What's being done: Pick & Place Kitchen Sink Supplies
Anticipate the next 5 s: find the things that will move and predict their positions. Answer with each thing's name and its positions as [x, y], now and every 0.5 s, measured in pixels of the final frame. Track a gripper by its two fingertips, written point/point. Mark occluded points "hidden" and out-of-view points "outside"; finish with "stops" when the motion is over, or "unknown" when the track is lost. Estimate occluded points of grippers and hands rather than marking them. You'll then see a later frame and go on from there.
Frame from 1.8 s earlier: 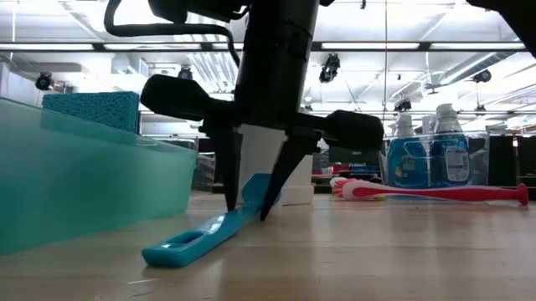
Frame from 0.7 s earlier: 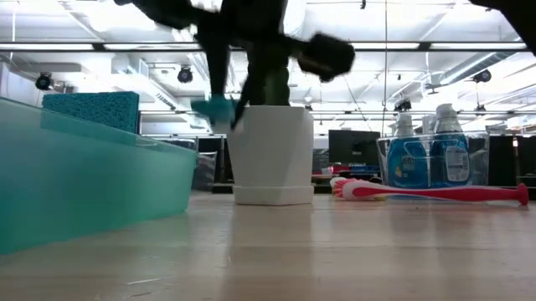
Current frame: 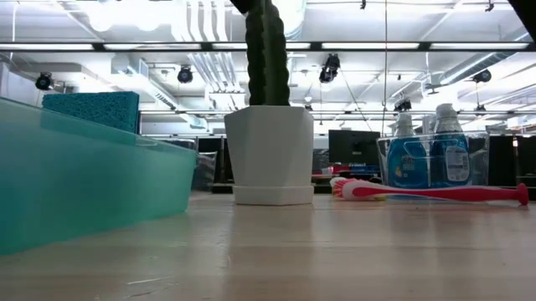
blue dish brush: hidden hidden hidden hidden hidden hidden hidden hidden [192, 19] [162, 94] hidden
robot's left gripper: outside outside outside outside outside [163, 0]/outside [166, 5]/outside outside [175, 27]/[176, 24] [143, 85]/[146, 84] [136, 130]/[138, 129]

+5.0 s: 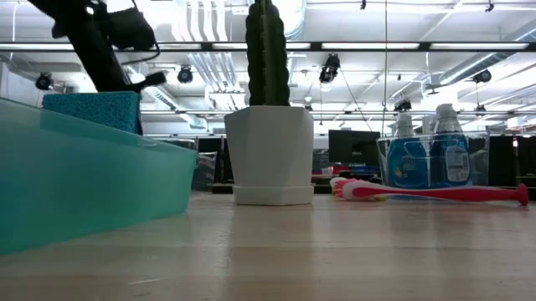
robot's left gripper: [136, 130]/[138, 129] [144, 151]/[147, 150] [148, 151]/[153, 149] [162, 132]/[171, 126] [180, 75]/[185, 67] [183, 29]/[186, 19] [184, 21]/[187, 11] stops
robot's right gripper: outside outside outside outside outside [375, 45]/[377, 48] [381, 128]/[382, 127] [367, 165]/[369, 161] [363, 178]/[366, 173] [356, 180]/[358, 176] [359, 196]/[362, 193]

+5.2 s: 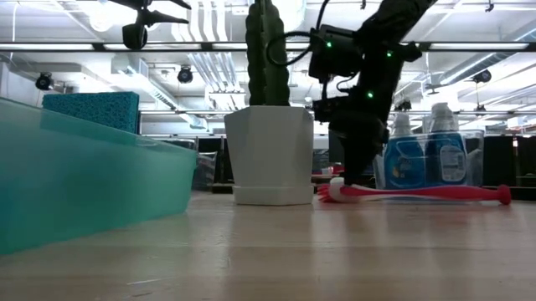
red and white dish brush: [414, 193] [410, 193] [410, 193] [410, 193] [410, 193] [410, 193] [409, 189] [418, 170] hidden hidden hidden
robot's left gripper: [184, 24]/[187, 14] [184, 24]/[187, 14] [184, 23]/[187, 13] [185, 24]/[188, 14] [185, 24]/[188, 14] [185, 23]/[187, 13] [184, 24]/[187, 13] [185, 23]/[187, 12] [185, 20]/[187, 9] outside outside
robot's right gripper: [348, 189]/[351, 187] [339, 171]/[339, 171] [371, 176]/[371, 176] [373, 188]/[373, 182] [364, 186]/[363, 179] [362, 202]/[362, 194] [354, 194]/[354, 193] [355, 166]/[355, 165] [296, 25]/[296, 32] outside outside

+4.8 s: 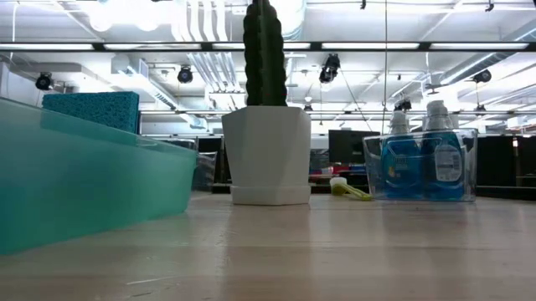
red and white dish brush: hidden hidden hidden hidden hidden [183, 31] [196, 113] [204, 162] stops
robot's left gripper: outside outside outside outside outside [186, 28]/[186, 25] [162, 91]/[165, 89] [160, 115]/[160, 115] [177, 96]/[179, 94] [179, 66]/[185, 53] [178, 65]/[185, 52]
robot's right gripper: outside outside outside outside outside outside outside outside outside [293, 25]/[304, 30] [304, 78]/[316, 83]

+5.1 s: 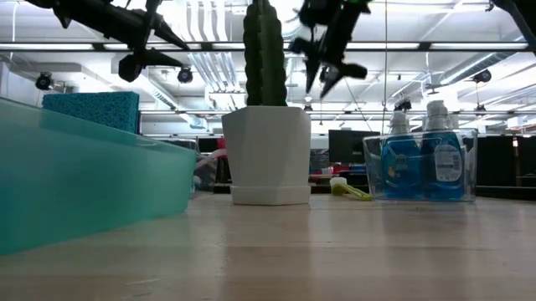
yellow-green dish brush: [350, 190] [350, 190] [350, 190] [350, 190] [349, 190] [333, 169] [294, 116] [259, 67] [226, 35] [213, 25] [211, 24]
robot's left gripper: [178, 65]/[185, 51] [178, 62]/[183, 48] [178, 62]/[183, 48] [178, 60]/[183, 46] [177, 60]/[183, 46] [178, 60]/[183, 46] [178, 60]/[183, 45] [178, 55]/[183, 39] [167, 15]/outside [171, 40]/[174, 25] [184, 41]/[187, 26]
robot's right gripper: [306, 91]/[318, 96] [333, 143]/[345, 144] [333, 162]/[343, 164] [335, 181]/[349, 182] [339, 193]/[349, 193] [329, 180]/[332, 180] [294, 127]/[296, 128] [257, 49]/[259, 51] [226, 38]/[228, 41] [209, 18]/[211, 22] [210, 22]/[211, 26]

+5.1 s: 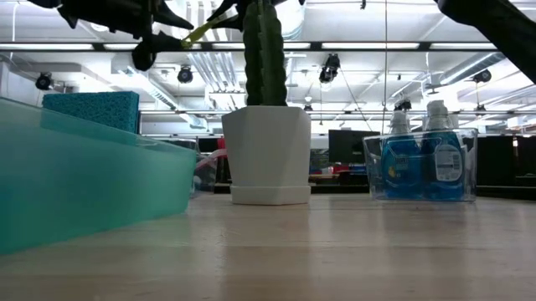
yellow-green dish brush: [211, 24] [211, 26] [186, 62] [174, 94] [174, 118] [174, 140] hidden hidden hidden hidden hidden
robot's left gripper: [187, 46]/[189, 30] [191, 48]/[192, 43] [179, 56]/[179, 55] [150, 121]/[151, 120] [146, 145]/[148, 143] [162, 112]/[169, 103] [164, 25]/[164, 25] outside outside [120, 36]/[120, 36] [130, 60]/[130, 60]
robot's right gripper: [209, 22]/[211, 25] [210, 23]/[212, 26] outside/[213, 13] outside outside outside outside outside outside [380, 15]/[380, 15] [404, 41]/[404, 41]

